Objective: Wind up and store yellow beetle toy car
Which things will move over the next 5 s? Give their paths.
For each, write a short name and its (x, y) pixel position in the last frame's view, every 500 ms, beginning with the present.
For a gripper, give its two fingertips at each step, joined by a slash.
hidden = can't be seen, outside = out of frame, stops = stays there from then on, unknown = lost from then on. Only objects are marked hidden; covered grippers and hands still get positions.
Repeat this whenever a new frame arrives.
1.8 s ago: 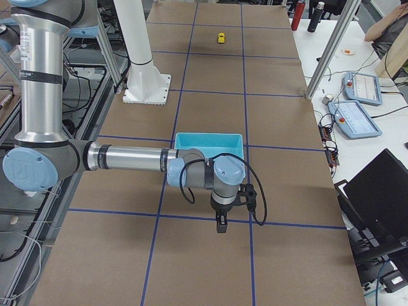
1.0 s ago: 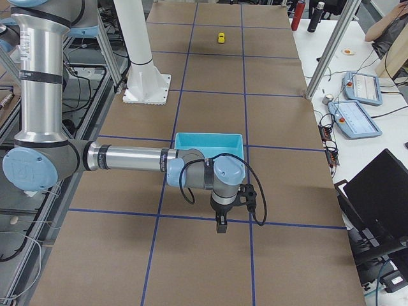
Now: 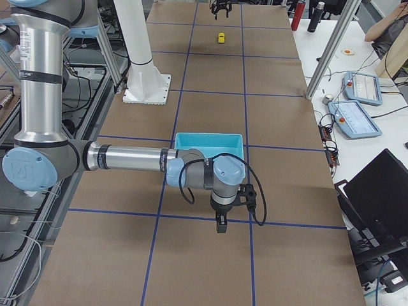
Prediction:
yellow beetle toy car: (221, 38) (221, 38) (221, 38) (221, 38) (221, 38) (221, 38) (221, 38) (220, 41) (218, 45) (217, 48) (216, 49)
robot's left gripper: (227, 17)/(216, 20) (229, 20)/(218, 20) (231, 22)/(220, 22) (228, 31)/(217, 31) (227, 33)/(216, 33) (226, 35)/(216, 35) (224, 37)/(218, 37) (223, 37)/(217, 37) (225, 41)/(219, 40) (219, 50)/(214, 49) (218, 52)/(213, 51)

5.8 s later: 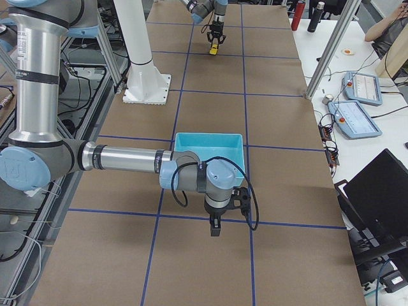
yellow beetle toy car: (214, 50) (213, 49) (213, 47) (214, 46) (214, 46) (214, 45) (214, 45) (212, 49) (210, 54) (200, 82) (190, 110)
robot's left gripper: (217, 49)/(211, 48) (216, 48)/(211, 47) (216, 47)/(210, 46) (216, 46)/(211, 44) (217, 45)/(211, 44) (217, 45)/(211, 44) (217, 45)/(212, 43) (217, 44)/(211, 43) (220, 42)/(209, 40) (223, 40)/(211, 38) (226, 35)/(215, 33)

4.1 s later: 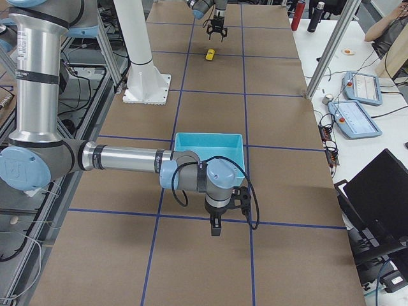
yellow beetle toy car: (210, 55) (198, 86) (189, 113) (184, 126) (184, 129) (183, 132) hidden hidden hidden (183, 133) (183, 133)
robot's left gripper: (221, 42)/(210, 40) (223, 39)/(212, 37) (227, 33)/(216, 32) (232, 20)/(221, 21) (233, 8)/(226, 11) (231, 2)/(230, 6) (231, 1)/(232, 6) (230, 1)/(232, 6) stops
robot's right gripper: (213, 208)/(214, 231) (213, 208)/(214, 231) (214, 208)/(215, 231) (217, 205)/(218, 228) (222, 194)/(226, 217) (224, 188)/(229, 209) (229, 180)/(236, 201) (225, 145)/(237, 161) (213, 129)/(227, 142) (212, 115)/(227, 125) (202, 96)/(217, 104)

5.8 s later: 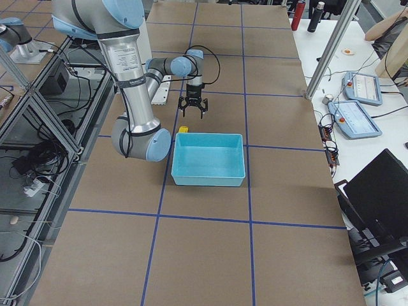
yellow beetle toy car: (183, 133) (183, 133) (183, 133) (183, 133) (184, 133) (187, 131) (195, 126) (203, 126) (209, 132) (215, 138) (217, 145)
robot's right gripper: (185, 116)/(201, 118) (178, 123)/(194, 124) (174, 127)/(189, 128) (175, 129)/(191, 131) (177, 132)/(191, 134) (181, 133)/(190, 134) (188, 126)/(196, 127) (204, 123)/(212, 124) (212, 127)/(220, 128) (213, 139)/(222, 140) (208, 143)/(225, 145)

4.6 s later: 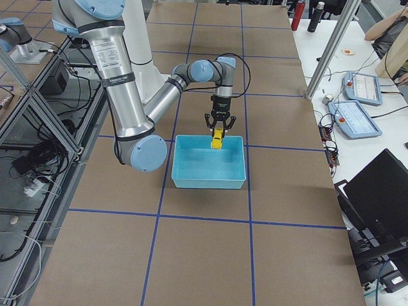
yellow beetle toy car: (217, 139) (217, 147) (216, 155) (216, 163) stops
robot's right gripper: (212, 142)/(222, 143) (207, 143)/(226, 144) (218, 143)/(237, 147) (236, 150)/(254, 159) (242, 168)/(246, 184) (235, 205)/(232, 228) (234, 215)/(231, 239) (231, 216)/(228, 240) (228, 218)/(225, 241) stops

